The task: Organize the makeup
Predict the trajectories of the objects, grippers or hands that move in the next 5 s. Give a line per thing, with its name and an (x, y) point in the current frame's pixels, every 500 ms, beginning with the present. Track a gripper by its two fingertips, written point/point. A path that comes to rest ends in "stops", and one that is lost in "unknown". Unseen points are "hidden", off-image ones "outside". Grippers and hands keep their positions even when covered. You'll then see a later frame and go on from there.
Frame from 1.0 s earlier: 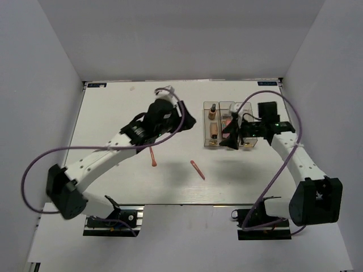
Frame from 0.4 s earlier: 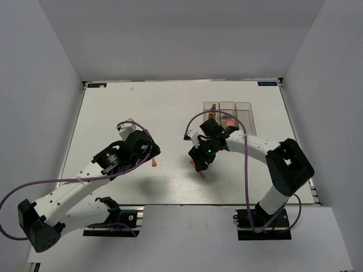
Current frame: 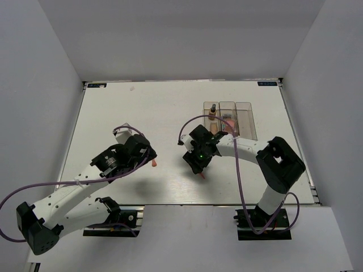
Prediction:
slim pink makeup brush: (197, 170) (200, 162) (212, 126) (247, 110) (243, 125) hidden hidden hidden hidden hidden hidden
pink makeup brush with rounded head: (153, 156) (153, 156) (153, 156) (153, 156) (153, 156) (153, 156) (159, 152) (198, 126) (234, 123) (248, 116) (245, 122)
robot's left gripper: (140, 159)/(154, 152) (141, 161)/(156, 153) (143, 160)/(157, 154) (142, 155)/(156, 150) (145, 154)/(159, 150) (149, 155)/(158, 153) (155, 153)/(157, 153) (196, 125)/(197, 125) (238, 121)/(239, 121) (249, 114)/(250, 114) (243, 116)/(250, 115)
robot's right gripper: (194, 172)/(200, 165) (196, 168)/(196, 168) (203, 128)/(203, 128) (246, 108)/(246, 108) (244, 121)/(249, 120) (242, 122)/(251, 121) (241, 120)/(251, 118) (244, 114)/(258, 111) (259, 112)/(259, 112) (263, 114)/(263, 114) (264, 113)/(264, 113)

